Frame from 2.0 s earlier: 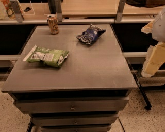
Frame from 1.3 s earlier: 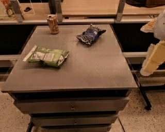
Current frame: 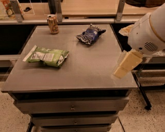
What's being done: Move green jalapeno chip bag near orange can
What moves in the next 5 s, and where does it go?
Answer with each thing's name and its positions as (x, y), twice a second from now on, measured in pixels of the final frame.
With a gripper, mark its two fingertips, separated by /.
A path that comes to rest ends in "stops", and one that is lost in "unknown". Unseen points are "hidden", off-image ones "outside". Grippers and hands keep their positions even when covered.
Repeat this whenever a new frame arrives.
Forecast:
robot gripper: (113, 77)/(119, 32) (105, 79)/(111, 34) (99, 80)/(106, 36) (88, 80)/(97, 38) (73, 78)/(82, 40) (65, 78)/(74, 42) (57, 76)/(68, 42) (53, 74)/(63, 44) (50, 72)/(60, 45) (49, 71)/(58, 47) (52, 66)/(57, 47)

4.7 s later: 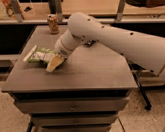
green jalapeno chip bag: (47, 56) (49, 55) (52, 51) (46, 45) (44, 40) (43, 37) (43, 34) (48, 30) (54, 28) (59, 28) (61, 29)
robot gripper: (48, 70)/(57, 47) (54, 64)/(57, 47) (57, 57)/(59, 46) (52, 50)/(54, 39) (50, 45)/(52, 35) (49, 42)/(51, 32) (48, 39)/(51, 29) (53, 36)/(56, 25) (60, 32)/(62, 22) (64, 33)/(67, 23) (66, 34)/(69, 26)

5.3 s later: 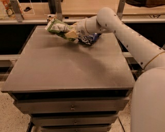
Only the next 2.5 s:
green jalapeno chip bag: (61, 30) (61, 29) (60, 29) (59, 29) (59, 30) (58, 30)
robot gripper: (66, 35)/(69, 27) (65, 35)/(69, 27) (64, 35)/(69, 28) (63, 35)/(67, 28) (62, 35)/(66, 28) (61, 35)/(65, 28)

